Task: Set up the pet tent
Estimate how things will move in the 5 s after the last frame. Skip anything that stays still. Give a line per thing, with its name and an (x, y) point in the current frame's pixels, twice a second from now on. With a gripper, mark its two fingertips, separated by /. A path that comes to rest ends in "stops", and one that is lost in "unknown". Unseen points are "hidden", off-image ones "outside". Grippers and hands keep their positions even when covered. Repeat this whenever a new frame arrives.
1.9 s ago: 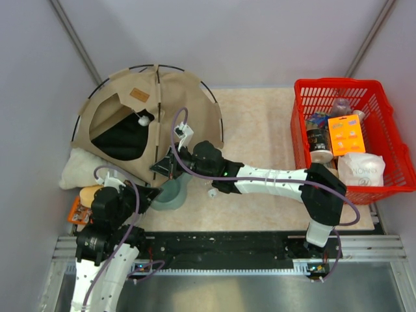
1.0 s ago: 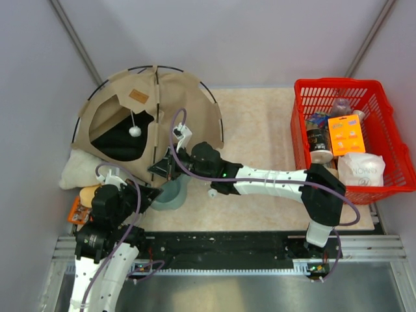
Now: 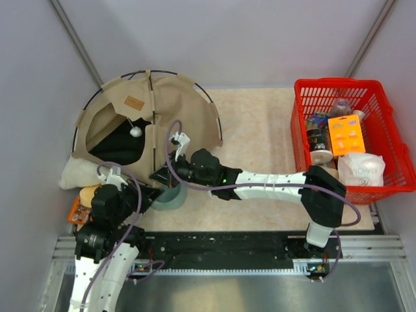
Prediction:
beige fabric pet tent with black poles: (147, 125) (148, 125) (148, 127) (151, 130) (165, 131) (184, 132) stops
clear plastic bottle with white cap: (206, 177) (206, 177) (206, 177) (209, 176) (217, 173) (228, 169) stops
robot's left gripper: (163, 190)/(163, 190) (164, 190)/(164, 190) (164, 191)/(164, 191) (153, 186)/(161, 181) (140, 161)/(153, 157) (135, 131)/(150, 129) (116, 131)/(133, 126) (114, 149)/(131, 143) (122, 152)/(138, 146) stops
robot's right gripper: (150, 176)/(150, 176) (154, 167)/(159, 164) (154, 164)/(154, 164) (165, 173)/(165, 173) (202, 157)/(202, 157) (234, 151)/(249, 144) (191, 106)/(208, 102) (154, 117)/(165, 116) (153, 98)/(163, 100) (156, 93)/(162, 95) (152, 90)/(156, 92)

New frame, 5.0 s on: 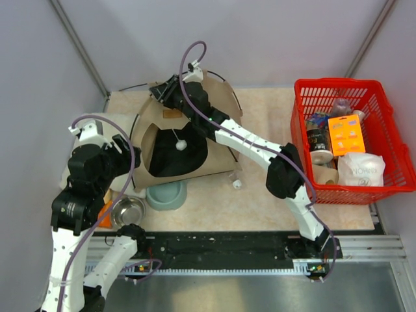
beige fabric pet tent with black poles: (187, 131) (184, 128) (192, 112) (205, 103) (204, 125) (208, 136) (209, 136) (210, 134) (211, 119) (211, 104) (220, 118)
clear plastic bottle with white cap: (230, 168) (229, 168) (231, 168) (234, 166) (237, 165) (242, 168) (244, 167) (245, 166) (255, 156) (273, 145) (282, 140)
robot's left gripper: (123, 155)/(139, 148) (122, 157)/(138, 151) (112, 148)/(129, 142) (109, 139)/(127, 134) (117, 138)/(135, 134) (122, 139)/(139, 135) (122, 139)/(140, 135) (121, 141)/(138, 136) (124, 141)/(141, 137) (128, 136)/(144, 134) (130, 138)/(146, 135)
robot's right gripper: (151, 89)/(155, 91) (149, 91)/(149, 91) (160, 85)/(160, 85) (177, 82)/(177, 82) (195, 104)/(195, 104) (205, 109)/(219, 110) (190, 127)/(208, 118) (206, 121)/(206, 121) (223, 92)/(223, 92) (218, 84)/(218, 84) (219, 87)/(229, 76)

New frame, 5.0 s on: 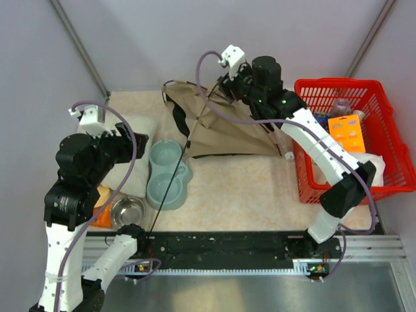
beige fabric pet tent with black poles: (221, 119) (221, 120) (220, 118) (219, 118) (219, 117) (213, 109) (208, 102) (209, 102) (209, 101) (210, 100) (211, 98)
robot's left gripper: (130, 138)/(146, 135) (127, 142)/(144, 138) (123, 153)/(140, 148) (127, 158)/(143, 153) (137, 161)/(152, 157) (157, 152)/(169, 149) (183, 144)/(192, 142) (202, 143)/(202, 143) (205, 127)/(205, 127) (208, 118)/(208, 118) (202, 116)/(208, 115)
robot's right gripper: (219, 87)/(229, 76) (174, 162)/(183, 155) (166, 171)/(175, 168) (164, 171)/(170, 169) (170, 171)/(170, 171) (186, 172)/(186, 172) (196, 173)/(196, 173) (195, 168)/(197, 166) (207, 178)/(212, 173) (208, 202)/(213, 199) (210, 194)/(210, 194)

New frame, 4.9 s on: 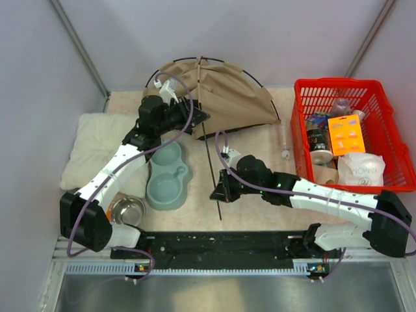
beige fabric pet tent with black poles: (211, 98) (211, 97) (210, 96) (210, 96) (210, 95) (210, 95) (209, 93) (206, 89) (203, 89) (203, 91) (219, 97)
robot's left gripper: (205, 116)/(209, 115) (179, 124)/(189, 125) (184, 142)/(194, 145) (187, 128)/(199, 133) (188, 125)/(199, 130) (190, 123)/(198, 127) (195, 123)/(195, 123) (193, 134)/(193, 134) (190, 152)/(190, 152) (182, 158)/(182, 158) (181, 163)/(181, 163)
robot's right gripper: (211, 196)/(211, 196) (210, 189)/(210, 189) (208, 186)/(208, 186) (207, 186)/(207, 186) (206, 183)/(206, 183) (206, 183)/(206, 183) (203, 179)/(203, 179) (197, 154)/(197, 154) (182, 132)/(182, 132) (170, 128)/(170, 128) (162, 129)/(162, 129)

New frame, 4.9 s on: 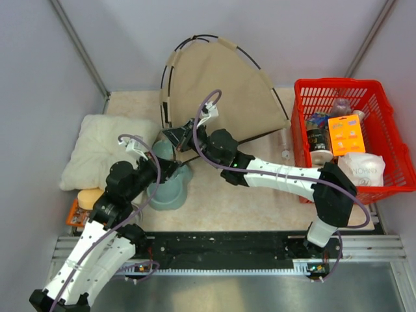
beige fabric pet tent with black poles: (219, 97) (219, 98) (218, 100) (216, 102) (216, 103) (215, 104) (214, 105) (213, 103) (211, 101) stops
robot's left gripper: (180, 163)/(180, 163) (182, 164)/(182, 164) (181, 168)/(181, 168) (180, 166)/(180, 166) (179, 167)/(179, 167) (178, 169)/(178, 169) (175, 170)/(175, 170) (174, 172)/(174, 172) (172, 170)/(172, 170) (172, 169)/(172, 169) (171, 166)/(171, 166)
robot's right gripper: (164, 129)/(164, 129) (160, 133)/(160, 133) (162, 143)/(162, 142) (160, 150)/(164, 147) (164, 157)/(171, 152) (162, 163)/(166, 160) (160, 163)/(160, 163) (168, 155)/(168, 155) (161, 149)/(161, 149) (160, 146)/(160, 146) (160, 141)/(160, 141)

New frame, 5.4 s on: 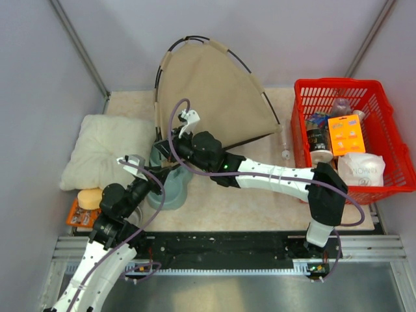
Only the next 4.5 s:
beige fabric pet tent with black poles: (211, 98) (216, 101) (223, 103) (223, 104) (223, 104) (223, 105) (225, 107) stops
robot's right gripper: (156, 142)/(156, 142) (157, 140)/(157, 140) (165, 137)/(165, 137) (163, 140)/(163, 140) (163, 140)/(163, 140) (163, 142)/(163, 142) (164, 145)/(164, 145) stops

